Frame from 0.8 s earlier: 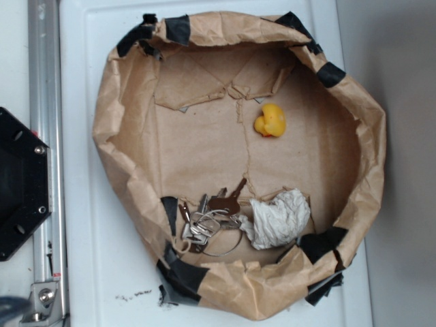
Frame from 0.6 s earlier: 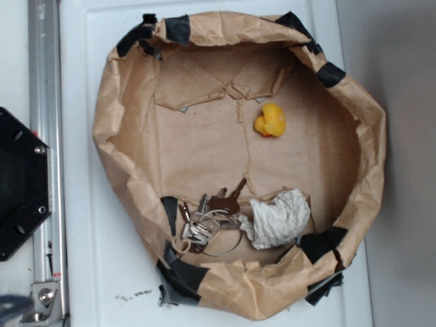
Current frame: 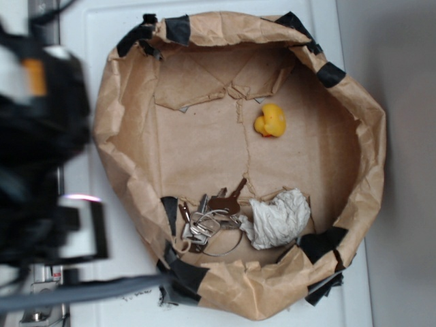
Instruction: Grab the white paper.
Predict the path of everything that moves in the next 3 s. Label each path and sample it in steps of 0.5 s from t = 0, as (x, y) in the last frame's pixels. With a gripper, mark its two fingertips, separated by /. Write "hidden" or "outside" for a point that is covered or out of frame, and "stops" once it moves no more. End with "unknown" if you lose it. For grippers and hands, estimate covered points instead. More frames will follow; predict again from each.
crumpled white paper: (277, 219) (277, 219) (277, 219) (273, 225) (264, 213) (247, 176) (230, 139)
robot's right gripper: (86, 113)/(95, 216) (243, 126)/(249, 204) (273, 169)/(268, 234) (279, 206)/(269, 269) (280, 209)/(274, 263) (267, 211)/(264, 252) (225, 109)/(231, 151)

